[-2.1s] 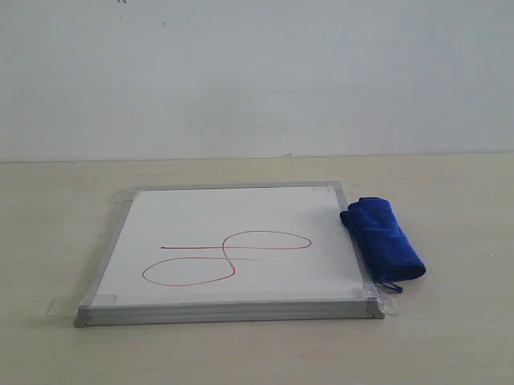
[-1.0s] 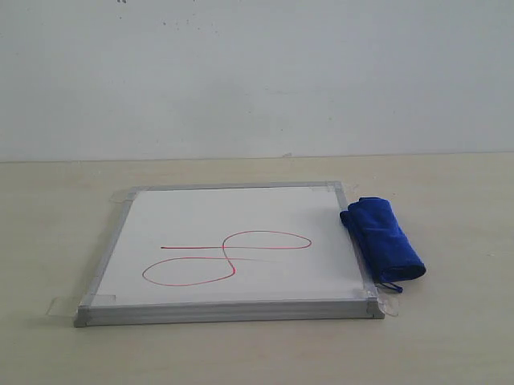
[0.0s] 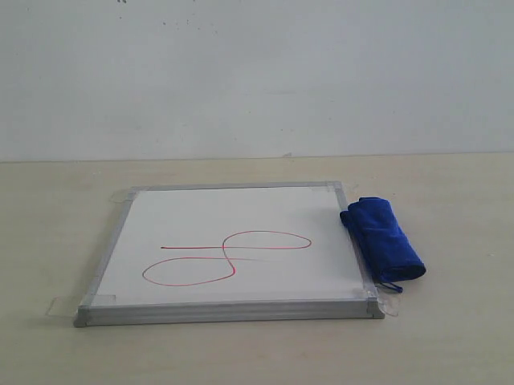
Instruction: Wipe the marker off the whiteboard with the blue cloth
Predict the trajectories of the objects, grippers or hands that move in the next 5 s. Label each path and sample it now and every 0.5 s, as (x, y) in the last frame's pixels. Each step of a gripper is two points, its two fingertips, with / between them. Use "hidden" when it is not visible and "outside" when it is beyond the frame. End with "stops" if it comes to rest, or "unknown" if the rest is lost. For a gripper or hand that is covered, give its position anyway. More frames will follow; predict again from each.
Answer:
blue cloth: (384, 240) (384, 240) (384, 240) (384, 240) (384, 240) (384, 240) (384, 240) (384, 240) (384, 240) (386, 237) (390, 229)
robot's right gripper: outside outside outside outside outside (457, 181)/(458, 181) (384, 203)/(392, 202) (359, 221)/(397, 219) (367, 223)/(403, 221) (361, 241)/(395, 239) (377, 226)/(386, 224)

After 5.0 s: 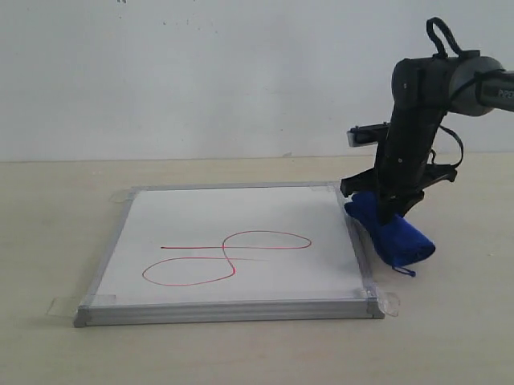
blue cloth: (390, 229) (282, 173) (159, 214) (156, 205) (174, 266) (156, 266) (139, 266) (161, 261) (160, 260) (161, 255) (175, 244)
robot's right gripper: (377, 226)/(386, 224) (264, 167)/(273, 165) (136, 208)/(148, 203) (134, 182)/(146, 178) (154, 251)/(165, 246) (126, 257)/(137, 254) (131, 268)/(141, 263) (115, 274)/(125, 268) (122, 271)/(131, 265) (155, 254)/(164, 249) (151, 247)/(160, 242)

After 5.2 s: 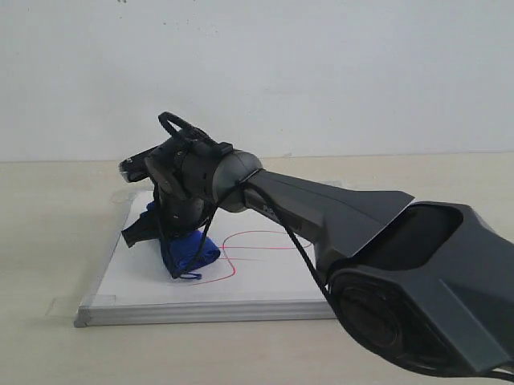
blue cloth: (180, 240) (150, 245) (173, 234) (161, 242) (156, 249) (164, 257) (146, 272) (149, 273) (198, 265) (215, 266) (219, 267)
robot's right gripper: (173, 233)/(182, 229) (137, 248)/(146, 242) (158, 235)/(167, 231) (165, 237)/(174, 233) (140, 259)/(148, 253) (165, 258)/(172, 252) (146, 277)/(155, 272) (142, 286)/(152, 281) (180, 272)/(189, 267) (206, 280)/(214, 274) (206, 283)/(214, 275)

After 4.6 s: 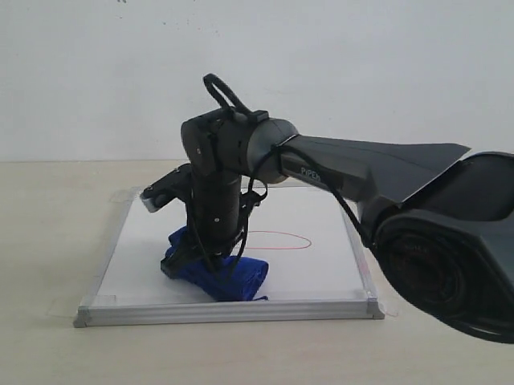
blue cloth: (216, 267) (219, 267) (223, 264) (181, 265) (183, 251) (207, 241) (199, 242) (191, 247) (228, 248) (265, 250) (202, 248)
robot's right gripper: (199, 286)/(207, 279) (218, 275)/(226, 268) (199, 271)/(208, 267) (187, 271)/(196, 267) (216, 252)/(224, 247) (194, 243)/(203, 239) (169, 241)/(178, 237) (239, 240)/(246, 232) (183, 276)/(190, 269) (259, 246)/(265, 239) (168, 253)/(176, 247)

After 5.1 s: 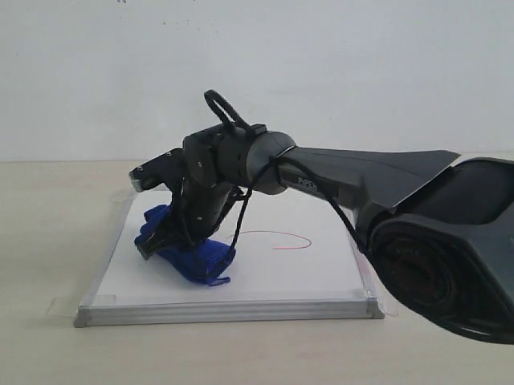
blue cloth: (185, 248) (240, 237) (229, 234) (217, 232) (272, 232) (230, 241) (308, 234) (288, 240) (268, 246) (264, 249) (258, 249)
robot's right gripper: (177, 249)/(185, 243) (226, 231)/(234, 225) (213, 232)/(219, 225) (231, 234)/(237, 227) (261, 229)/(266, 221) (216, 254)/(220, 246) (290, 240)/(295, 232) (260, 249)/(267, 243) (298, 241)/(304, 236) (215, 274)/(221, 268) (289, 242)/(297, 239)

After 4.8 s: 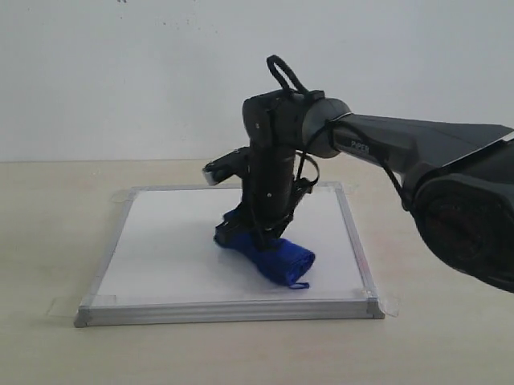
blue cloth: (267, 249) (244, 251) (271, 217) (341, 199) (386, 201) (388, 216) (387, 210) (383, 219) (382, 227) (383, 233) (384, 236)
robot's right gripper: (259, 256)/(267, 251) (221, 258)/(229, 254) (259, 210)/(267, 207) (318, 184)/(327, 180) (394, 196)/(405, 196) (372, 212)/(382, 213) (376, 204)/(386, 205) (371, 212)/(381, 213) (371, 223)/(380, 224) (363, 224)/(390, 228) (362, 211)/(391, 215)

